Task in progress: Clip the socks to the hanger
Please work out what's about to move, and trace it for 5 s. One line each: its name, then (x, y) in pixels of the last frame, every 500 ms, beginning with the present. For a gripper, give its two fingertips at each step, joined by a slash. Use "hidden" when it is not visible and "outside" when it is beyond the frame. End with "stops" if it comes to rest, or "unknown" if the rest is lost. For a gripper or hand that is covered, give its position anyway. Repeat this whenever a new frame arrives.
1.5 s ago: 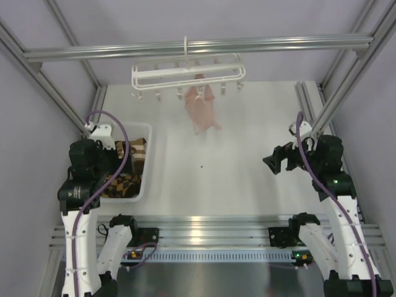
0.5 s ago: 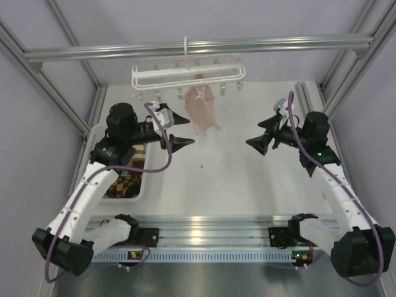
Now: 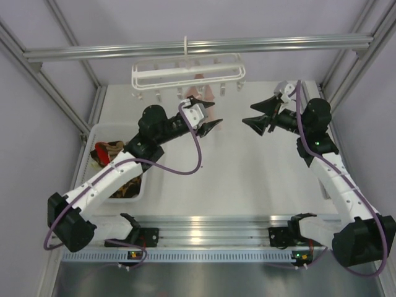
white clip hanger: (188, 74) (188, 74) (188, 74) (187, 74) (186, 74) (187, 76) (189, 77) (189, 77) (192, 77) (199, 75) (192, 75)
pink sock: (201, 106) (201, 106) (201, 106) (200, 107) (199, 107) (205, 108) (203, 108) (200, 111) (202, 110) (209, 105) (197, 111)
robot's left gripper: (215, 104)/(222, 119) (220, 103)/(233, 113) (215, 95)/(232, 103) (222, 85)/(230, 89) (221, 93)/(225, 95) (220, 98)/(223, 101) (219, 100)/(222, 103) (219, 102)/(222, 105) (221, 102)/(223, 105) (220, 102)/(222, 105) (217, 102)/(223, 110)
robot's right gripper: (243, 119)/(250, 106) (246, 113)/(255, 101) (245, 111)/(253, 100) (246, 108)/(254, 99) (245, 99)/(251, 91) (228, 107)/(232, 98) (222, 109)/(226, 101) (217, 107)/(224, 100) (214, 105)/(222, 99) (217, 101)/(218, 100) (218, 97)/(218, 96)

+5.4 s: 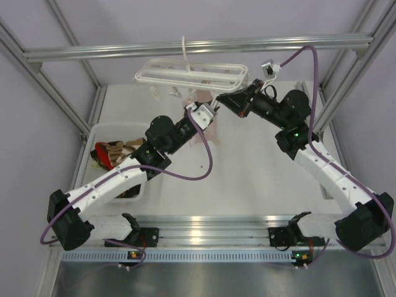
robot's left gripper: (216, 103)/(220, 107) (215, 103)/(219, 108) (216, 103)/(220, 108) (211, 110)/(221, 123) (202, 108)/(211, 119) (215, 101)/(222, 110) (218, 100)/(219, 102) (218, 100)/(220, 103) (209, 104)/(219, 115) (141, 116)/(154, 122) (115, 153)/(130, 156)

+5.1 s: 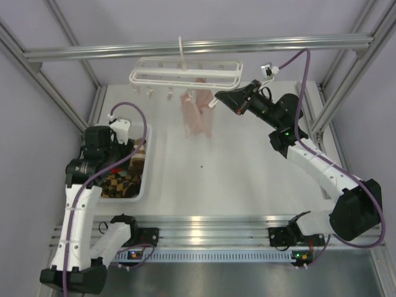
brown argyle sock: (121, 184) (121, 184) (121, 184) (120, 180) (114, 169) (109, 158) (104, 156) (105, 161) (110, 163) stops
robot's left gripper: (114, 155)/(128, 159) (115, 183)/(124, 193) (118, 179)/(125, 189) (124, 180)/(124, 180) (124, 165)/(124, 165) (108, 138)/(108, 138) (91, 127)/(97, 125) (95, 138)/(106, 149) (109, 171)/(107, 188) (118, 185)/(115, 200) (121, 186)/(121, 186)

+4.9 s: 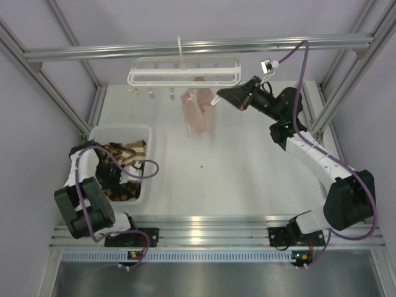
brown argyle sock: (111, 166) (108, 155) (122, 155) (127, 152) (127, 156) (127, 155) (127, 156) (129, 155) (141, 149) (175, 152) (203, 149)
robot's left gripper: (121, 189)/(121, 189) (121, 156)/(121, 156) (135, 151)/(135, 151) (141, 146)/(145, 147) (139, 138)/(149, 147) (147, 144)/(145, 159) (149, 153)/(146, 167) (148, 159)/(148, 159) (146, 136)/(146, 136) (178, 132)/(178, 132) (214, 140)/(214, 140)

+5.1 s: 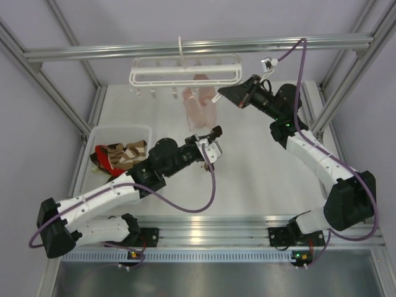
pink sock: (200, 106) (200, 106) (200, 105) (199, 105) (196, 105) (197, 105) (197, 104) (198, 103) (198, 102) (196, 103) (191, 104)
brown argyle sock: (211, 148) (209, 133) (204, 124) (207, 124) (207, 124) (206, 123) (206, 121) (208, 119) (209, 119) (211, 121) (213, 121)
robot's left gripper: (216, 134)/(216, 134) (213, 120)/(213, 120) (207, 111)/(207, 111) (209, 109)/(209, 109) (209, 107)/(209, 107) (208, 106)/(208, 106) (208, 104)/(208, 104) (211, 101)/(211, 101) (212, 100)/(212, 100) (216, 95)/(216, 95) (216, 96)/(216, 96)

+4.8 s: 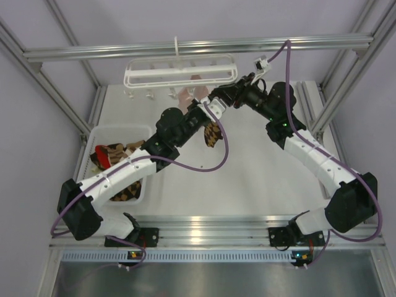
pink sock: (193, 104) (190, 104) (194, 106) (200, 110) (194, 108) (191, 108) (188, 107) (188, 107) (188, 108) (188, 108) (191, 108)
brown argyle sock: (213, 122) (211, 121) (202, 125) (199, 131) (198, 134) (198, 135) (197, 129) (196, 133) (194, 132) (195, 134) (193, 135)
robot's left gripper: (216, 95)/(216, 95) (214, 98)/(214, 98) (205, 103)/(205, 103) (197, 113)/(197, 113) (198, 119)/(198, 119) (199, 121)/(199, 121) (193, 123)/(200, 132) (199, 119)/(207, 129) (204, 111)/(209, 117) (206, 113)/(210, 116) (207, 117)/(210, 120)
robot's right gripper: (213, 90)/(217, 88) (212, 92)/(218, 89) (215, 120)/(219, 114) (232, 115)/(238, 110) (218, 109)/(223, 103) (207, 112)/(211, 105) (207, 109)/(208, 108) (206, 108)/(207, 107) (204, 109)/(205, 108) (204, 111)/(208, 107) (213, 114)/(214, 106)

